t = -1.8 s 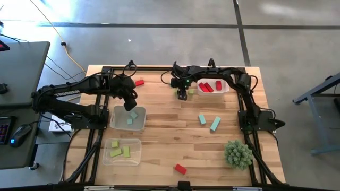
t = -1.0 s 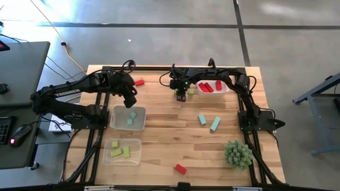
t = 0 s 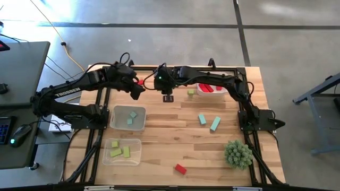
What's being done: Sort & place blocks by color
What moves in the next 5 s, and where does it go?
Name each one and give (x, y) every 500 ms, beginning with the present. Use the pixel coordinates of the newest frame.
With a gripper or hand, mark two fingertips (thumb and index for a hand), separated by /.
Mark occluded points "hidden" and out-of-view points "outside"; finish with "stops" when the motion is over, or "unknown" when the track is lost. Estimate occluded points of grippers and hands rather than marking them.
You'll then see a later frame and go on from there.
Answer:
green block: hidden hidden hidden hidden hidden hidden hidden (142, 110) (132, 129) hidden hidden
robot's left gripper: (143, 88)/(145, 90) (148, 82)/(150, 84) (148, 80)/(151, 82) (151, 81)/(155, 82) (152, 81)/(156, 82) (153, 81)/(155, 81) (150, 87)/(152, 89) (141, 110)/(143, 113) (128, 132)/(129, 135) (122, 144)/(123, 149) (121, 148)/(123, 154)
robot's right gripper: (161, 90)/(161, 87) (158, 87)/(158, 83) (158, 86)/(158, 82) (157, 85)/(157, 81) (154, 84)/(155, 80) (154, 83)/(155, 78) (161, 87)/(161, 79) (172, 93)/(173, 85) (172, 100)/(174, 92) stops

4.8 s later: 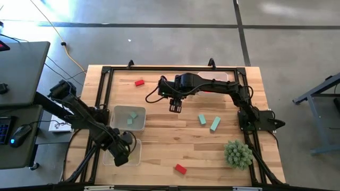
robot's left gripper: (122, 148)/(123, 153) (119, 148)/(121, 155) (125, 143)/(127, 151) (129, 125)/(131, 132) (133, 105)/(135, 112) (133, 98)/(135, 105) (132, 94)/(134, 101) (132, 87)/(135, 94) stops
robot's right gripper: (174, 100)/(175, 93) (178, 101)/(180, 93) (178, 102)/(180, 94) (184, 105)/(185, 98) (188, 109)/(190, 102) (189, 101)/(191, 95) (207, 103)/(211, 97) (207, 110)/(213, 106) (201, 118)/(207, 116) (201, 123)/(207, 121) (201, 123)/(205, 122)

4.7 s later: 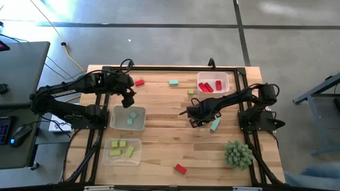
hand on the left: outside outside (296, 139)/(301, 145) (316, 151)/(321, 156) outside outside outside outside outside outside outside
hand on the right: outside outside (334, 89)/(329, 86) (319, 81)/(310, 80) (309, 110)/(302, 108) (299, 140)/(295, 136) (293, 163)/(290, 158) outside outside outside outside
robot's left gripper: (133, 86)/(136, 93) (133, 86)/(136, 93) (134, 89)/(138, 94) (137, 91)/(141, 95) (142, 91)/(146, 94) (148, 92)/(152, 94) (158, 98)/(162, 100) (164, 100)/(168, 101) (169, 100)/(173, 101) stops
robot's right gripper: (201, 124)/(207, 121) (202, 123)/(204, 122) (190, 119)/(193, 118) (177, 108)/(179, 106) (172, 102)/(174, 99) stops

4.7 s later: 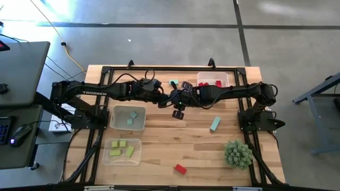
teal block: (169, 98) hidden hidden hidden hidden hidden hidden hidden (123, 115) stops
robot's left gripper: (171, 99)/(172, 99) (170, 99)/(171, 100) (153, 103)/(154, 104) (129, 111)/(130, 112) (124, 113)/(125, 115) (123, 109)/(124, 113) (124, 108)/(126, 112) (130, 103)/(133, 107) stops
robot's right gripper: (173, 103)/(174, 99) (173, 104)/(174, 99) (173, 103)/(177, 94) (174, 90)/(181, 83) (178, 81)/(185, 77) (181, 88)/(187, 83) (183, 89)/(186, 82) (189, 94)/(189, 87) (190, 94)/(190, 87) (190, 96)/(189, 88) (191, 96)/(191, 93)

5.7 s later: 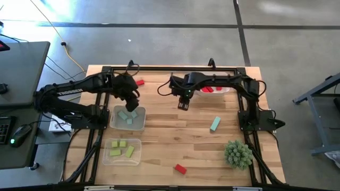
green cube: hidden hidden hidden (167, 86) (166, 86) (165, 87) (164, 85) (165, 85) (164, 87) (154, 99) (145, 110)
robot's left gripper: (136, 97)/(138, 101) (146, 87)/(147, 90) (153, 83)/(153, 86) (156, 82)/(157, 82) (162, 82)/(161, 82) (165, 86)/(164, 86) (165, 85)/(164, 85) (166, 85)/(165, 86) (165, 88)/(164, 89) (154, 96)/(155, 98) (136, 119)/(137, 122)
robot's right gripper: (183, 102)/(184, 99) (172, 104)/(173, 101) (169, 97)/(170, 93) (167, 89)/(167, 85) (164, 91)/(164, 86) (163, 91)/(163, 86) (163, 88)/(164, 84) (163, 87)/(164, 82) (163, 90)/(166, 77) (168, 95)/(171, 83) (171, 101)/(174, 89)

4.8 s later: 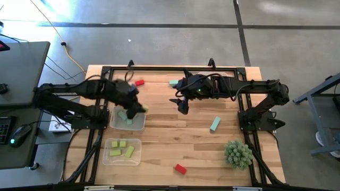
green cube: (145, 110) hidden hidden hidden hidden hidden hidden (131, 149) stops
robot's left gripper: (144, 108)/(145, 110) (128, 134)/(129, 137) (128, 145)/(128, 149) (129, 146)/(129, 153) (132, 145)/(132, 152) (137, 148)/(135, 155) (142, 142)/(141, 149) (147, 132)/(147, 139) (149, 125)/(150, 132) stops
robot's right gripper: (170, 99)/(173, 88) (172, 102)/(175, 91) (174, 109)/(177, 99) (178, 113)/(184, 105) (181, 124)/(187, 116) (181, 143)/(188, 134) (181, 160)/(187, 151) (178, 167)/(184, 159) (180, 172)/(186, 163) (181, 174)/(187, 166) (184, 169)/(188, 163)

